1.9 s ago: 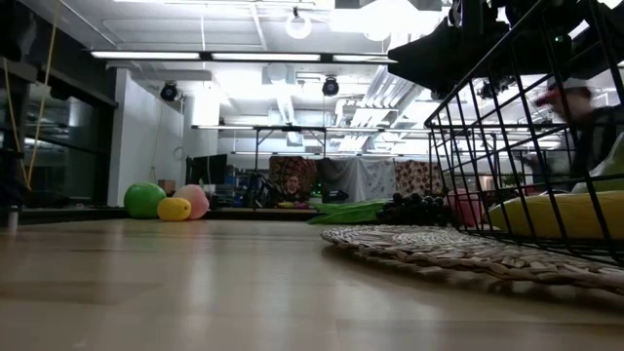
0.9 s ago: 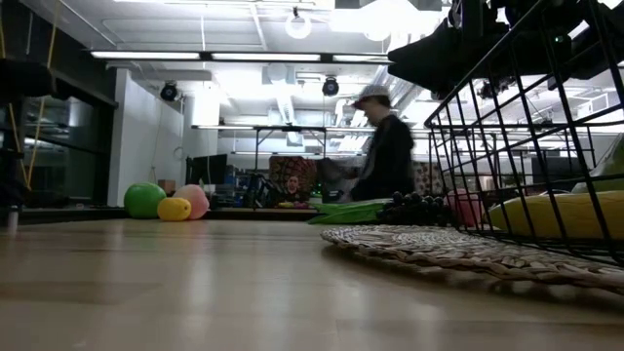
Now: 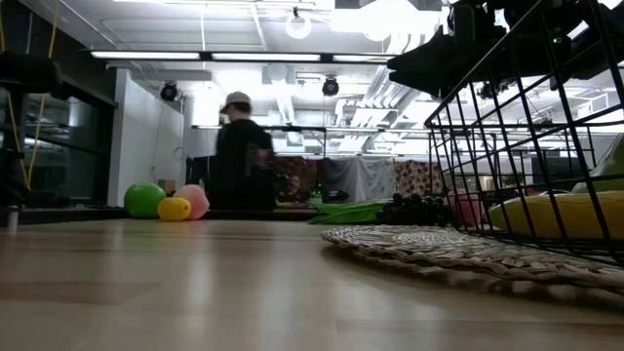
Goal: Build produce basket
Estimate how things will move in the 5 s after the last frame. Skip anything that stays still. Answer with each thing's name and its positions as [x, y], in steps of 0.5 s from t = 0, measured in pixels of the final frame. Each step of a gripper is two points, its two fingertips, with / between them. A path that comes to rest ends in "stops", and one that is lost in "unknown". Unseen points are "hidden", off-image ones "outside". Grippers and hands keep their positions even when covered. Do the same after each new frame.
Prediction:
yellow star fruit: hidden hidden [257, 45] [276, 64] [283, 59] [283, 60] [287, 54] [292, 58] [296, 58] [318, 58] [350, 48]
robot's left gripper: outside [147, 28]/[147, 28] [254, 24]/[254, 24] [265, 54]/[265, 54] [269, 47]/[269, 46] [268, 49]/[268, 49] [271, 45]/[271, 45] [281, 43]/[281, 42] [273, 62]/[275, 55] [232, 40]/[230, 27] [209, 19]/[204, 3]
robot's right gripper: [387, 65]/[389, 76] [388, 65]/[389, 76] [388, 63]/[388, 74] [381, 55]/[381, 66] [326, 61]/[330, 71] [305, 63]/[309, 74] [304, 55]/[308, 67] [303, 58]/[305, 65] [307, 58]/[307, 58] [318, 72]/[318, 72] [381, 42]/[381, 42]

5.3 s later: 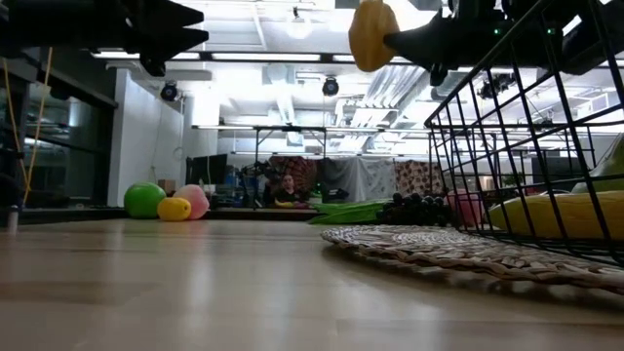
yellow star fruit: [373, 34] [373, 32] [397, 11] [541, 5] [580, 112] [587, 144] [593, 176] [597, 195] stops
robot's right gripper: [385, 41]/[385, 41] [385, 40]/[385, 40] [397, 5]/[397, 6] outside outside [620, 126]/[622, 139] [574, 67]/[569, 94] [441, 120]/[448, 121] [378, 63]/[379, 77] stops

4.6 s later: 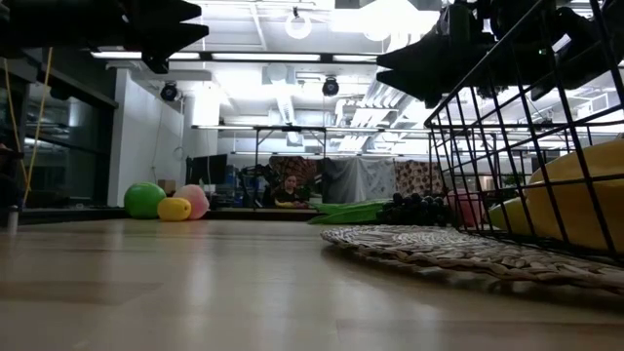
dark avocado: hidden hidden hidden hidden hidden hidden hidden hidden hidden [452, 138] [428, 112]
robot's left gripper: [210, 13]/outside [210, 14]/outside [210, 15]/outside [211, 23]/outside [212, 32]/[204, 3] [212, 30]/[203, 4] [212, 33]/[203, 6] [212, 33]/[203, 6] [212, 33]/[203, 6] [212, 33]/[203, 6] [212, 26]/outside
robot's right gripper: [377, 62]/[377, 75] [377, 61]/[376, 75] [376, 64]/[377, 77] [375, 74]/[381, 92] [375, 84]/[387, 105] [399, 115]/[426, 122] [503, 161]/[545, 153] [523, 211]/[572, 206] [523, 214]/[571, 209] [490, 180]/[515, 177] [375, 78]/[381, 94]

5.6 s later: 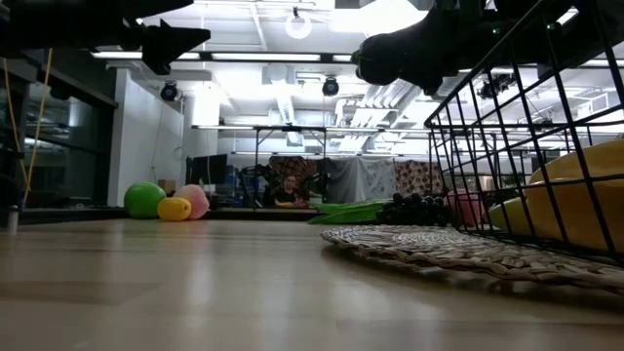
dark avocado: [379, 60] [379, 60] [385, 62] [417, 78] [476, 113] [535, 147] [527, 160] [518, 173] [513, 181] stops
robot's left gripper: [211, 16]/outside [214, 39]/[211, 14] [219, 45]/[214, 23] [219, 45]/[214, 24] [219, 46]/[214, 23] [219, 46]/[214, 23] [219, 46]/[214, 23] [219, 46]/[214, 23] [219, 46]/[214, 23] [219, 41]/[211, 17] [219, 36]/[210, 11]
robot's right gripper: [377, 45]/[375, 63] [377, 45]/[375, 63] [377, 40]/[373, 58] [463, 34]/[455, 60] [534, 103]/[529, 122] [516, 135]/[517, 157] [524, 130]/[523, 158] [537, 114]/[530, 158] [432, 83]/[445, 102] [377, 69]/[378, 93] [382, 53]/[380, 83]

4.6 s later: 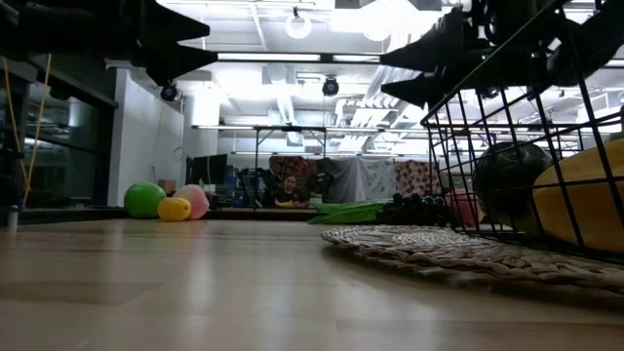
yellow lemon: [174, 209] [174, 209] [174, 209] [174, 209] [172, 209] [167, 209] [162, 209] [159, 209] [160, 209] [163, 209] [165, 209]
robot's left gripper: [219, 39]/[211, 16] [219, 37]/[210, 11] [219, 38]/[210, 12] [194, 102]/[216, 96] [172, 161]/[197, 171] [167, 180]/[193, 189] [155, 182]/[181, 193] [148, 188]/[172, 204] [152, 189]/[177, 203] [155, 190]/[181, 197] [162, 195]/[180, 200]

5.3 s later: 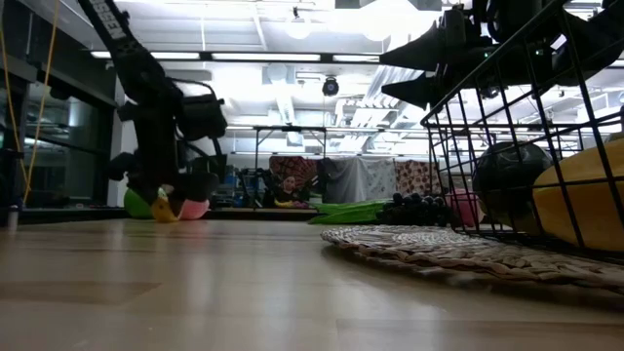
yellow lemon: [167, 209] [219, 97] [264, 65] [232, 54] [221, 50] [233, 63] [250, 79] [260, 88] [263, 86] [266, 85] [267, 83]
robot's left gripper: [162, 195]/[178, 200] [223, 100]/[231, 96] [272, 51]/[266, 46] [238, 37]/[235, 29] [228, 43]/[224, 35] [239, 59]/[238, 51] [261, 84]/[259, 80] [267, 84]/[265, 81] [273, 78]/[270, 74] [273, 76]/[270, 72] [273, 74]/[271, 69]
robot's right gripper: [380, 60]/[382, 88] [380, 60]/[381, 88] [385, 53]/[379, 83] [385, 55]/[379, 86] [385, 54]/[379, 84] [361, 44]/[353, 72] [289, 73]/[291, 94] [278, 71]/[280, 89] [278, 77]/[281, 89] [278, 75]/[279, 83] [278, 69]/[278, 80]

